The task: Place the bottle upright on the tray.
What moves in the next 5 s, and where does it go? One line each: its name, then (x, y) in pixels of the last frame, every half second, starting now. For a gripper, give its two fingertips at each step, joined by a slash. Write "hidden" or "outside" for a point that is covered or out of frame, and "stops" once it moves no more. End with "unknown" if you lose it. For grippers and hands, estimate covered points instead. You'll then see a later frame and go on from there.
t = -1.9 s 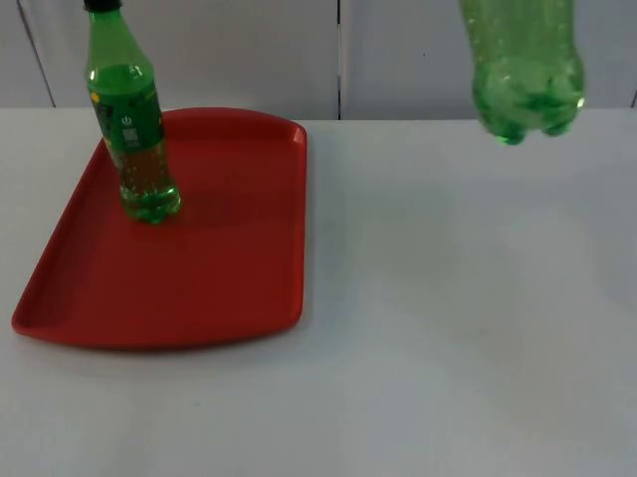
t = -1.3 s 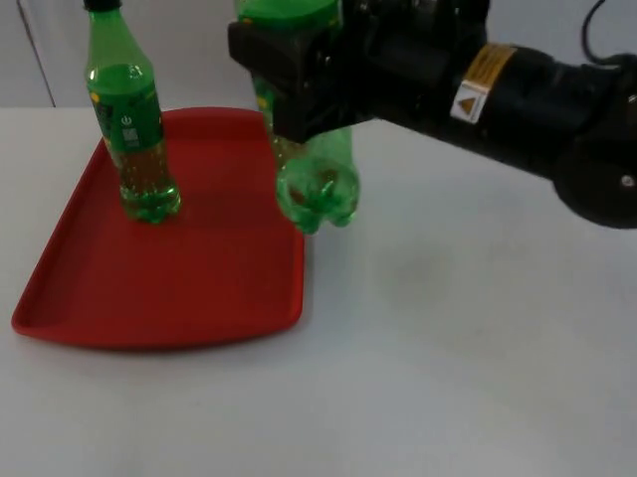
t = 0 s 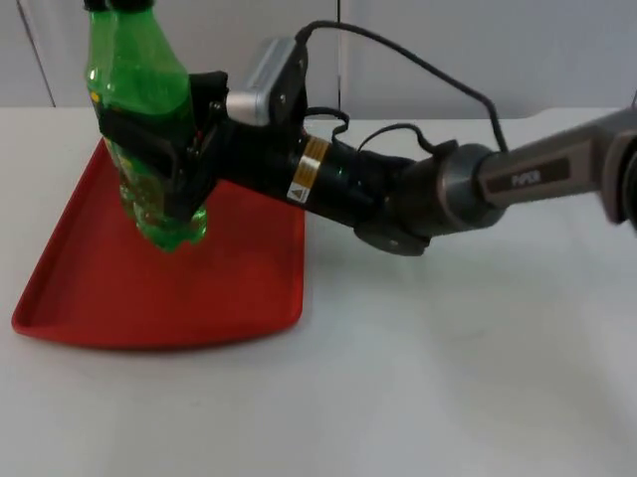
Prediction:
green soda bottle: (149, 125) (151, 167) (150, 167) (139, 168) stops
black robot gripper: (104, 121)/(157, 87) (107, 171)/(158, 138) (103, 178)/(157, 136) (97, 187)/(155, 131) (92, 193)/(152, 123) (127, 237)/(159, 150) outside outside outside outside (435, 20)/(445, 0)

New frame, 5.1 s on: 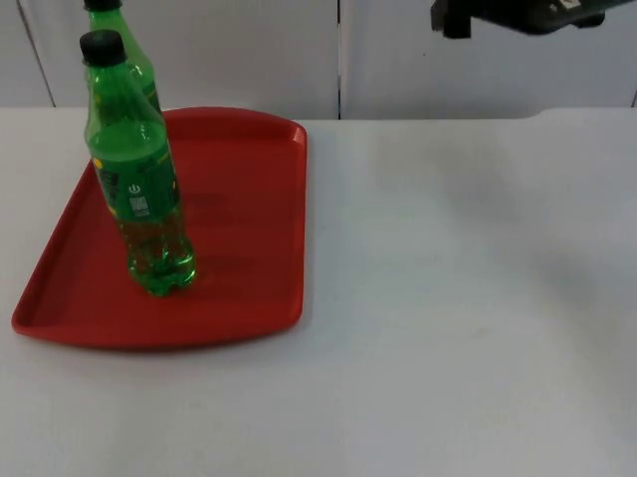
black robot gripper: (435, 20)/(445, 0) (416, 87)/(425, 59) outside outside (435, 56)/(547, 38) (527, 32)/(635, 24) outside outside outside outside outside

